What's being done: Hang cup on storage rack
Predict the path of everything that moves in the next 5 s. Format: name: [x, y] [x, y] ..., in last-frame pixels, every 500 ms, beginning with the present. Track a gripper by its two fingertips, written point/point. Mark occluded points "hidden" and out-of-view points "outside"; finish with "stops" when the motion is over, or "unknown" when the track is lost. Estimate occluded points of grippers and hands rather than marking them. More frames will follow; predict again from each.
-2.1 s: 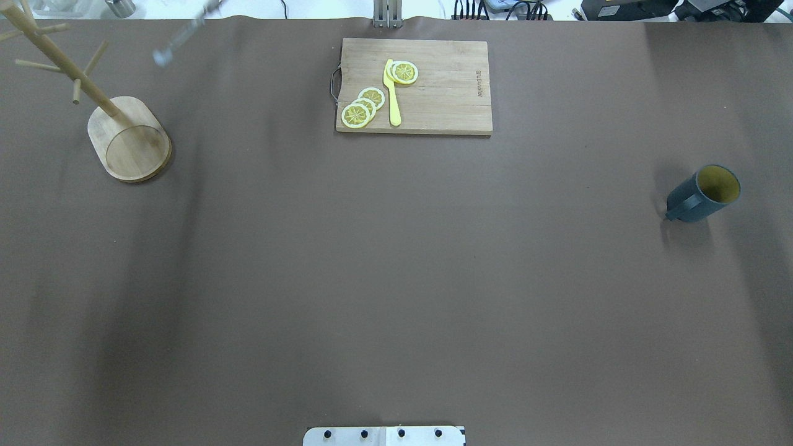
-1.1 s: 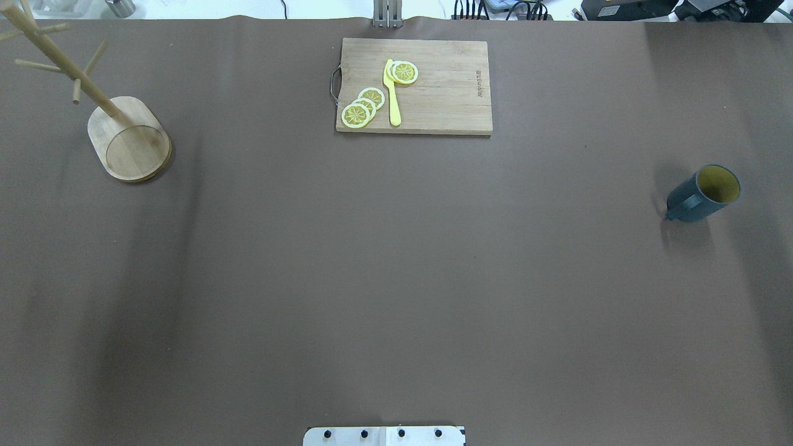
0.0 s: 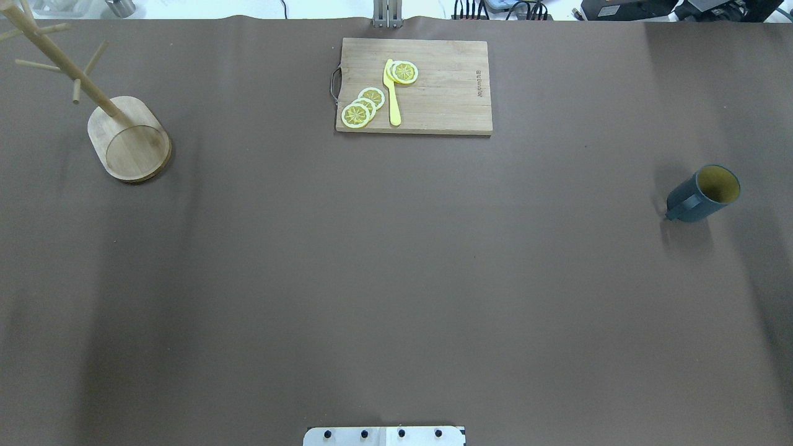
blue mug with yellow interior: [703, 195] [703, 195] [703, 195] [703, 195] [693, 192] [624, 178] [534, 210] [443, 242] [378, 268] [378, 275] [378, 275]
robot's left gripper: outside outside outside outside outside outside outside outside outside outside [15, 146]/[45, 144]
robot's right gripper: outside [728, 168]/[768, 167] [724, 173]/[764, 171] [719, 188]/[755, 185] [715, 190]/[725, 188] [641, 177]/[643, 177] [498, 202]/[500, 203] [410, 249]/[412, 249] [405, 271]/[407, 271] [397, 264]/[425, 267] [464, 214]/[513, 219]

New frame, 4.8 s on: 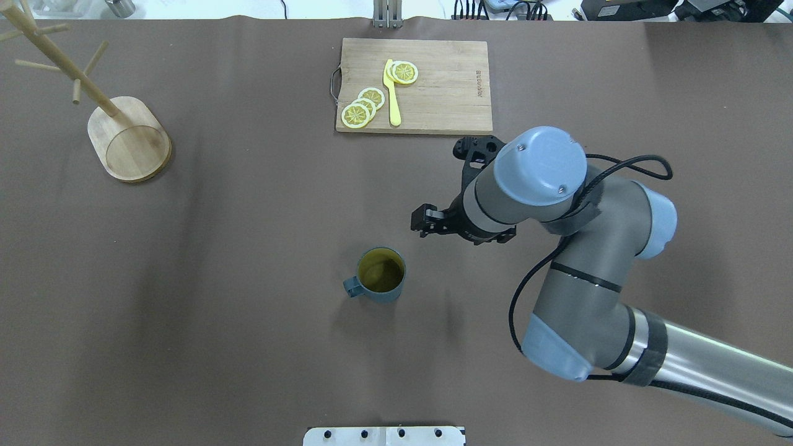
robot's left gripper: outside [130, 157]/[157, 163] [252, 202]/[271, 219] [290, 219]/[306, 243] [306, 233]/[329, 270] [312, 251]/[331, 291] [319, 258]/[337, 296] [329, 263]/[345, 298] [337, 270]/[354, 305] [343, 275]/[358, 303] [352, 285]/[357, 295]
robot's right gripper: [428, 233]/[474, 239] [538, 195]/[585, 195] [650, 177]/[696, 171] [705, 168]/[748, 160] stops

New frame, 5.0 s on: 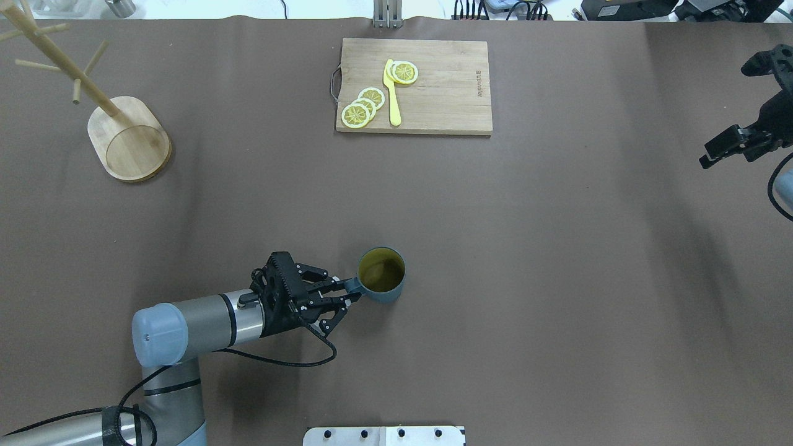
blue mug with yellow interior: [378, 275] [349, 243] [306, 189] [219, 92] [140, 25] [111, 1] [102, 14] [90, 26] [74, 32] [63, 31] [66, 38]
robot's left gripper: [352, 284]/[358, 296] [341, 271]/[346, 279] [291, 215]/[297, 219] [221, 123]/[222, 119] [118, 37]/[115, 25] [104, 22]/[99, 9] [95, 32]/[88, 19] [80, 39]/[72, 26] [60, 45]/[52, 33] [52, 45]/[44, 32] [52, 47]/[44, 34]
robot's right gripper: [704, 164]/[745, 157] [708, 158]/[750, 151] [712, 155]/[754, 147] [712, 150]/[754, 142] [708, 143]/[751, 134] stops

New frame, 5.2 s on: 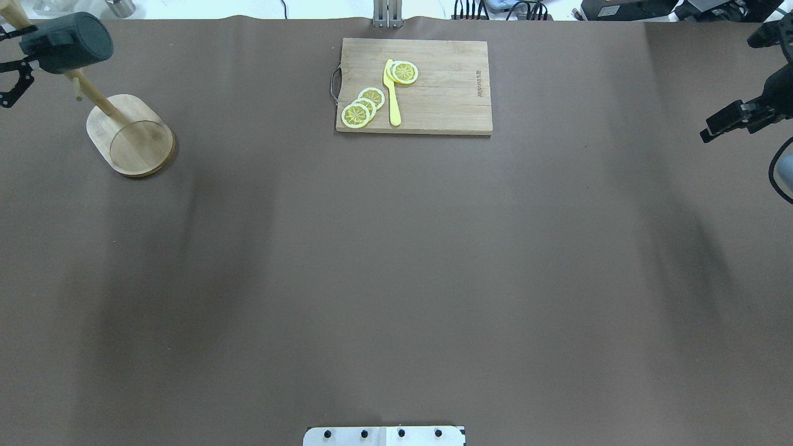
robot's left gripper: [54, 50]/[41, 31] [57, 59]/[33, 24] [36, 86]/[0, 30] outside outside outside outside outside outside outside outside
robot's right gripper: [704, 138]/[747, 129] [704, 138]/[747, 129] [703, 137]/[746, 128] [706, 138]/[749, 130] [708, 140]/[751, 132] [721, 139]/[766, 131] [746, 137]/[792, 131] [777, 143]/outside outside outside outside

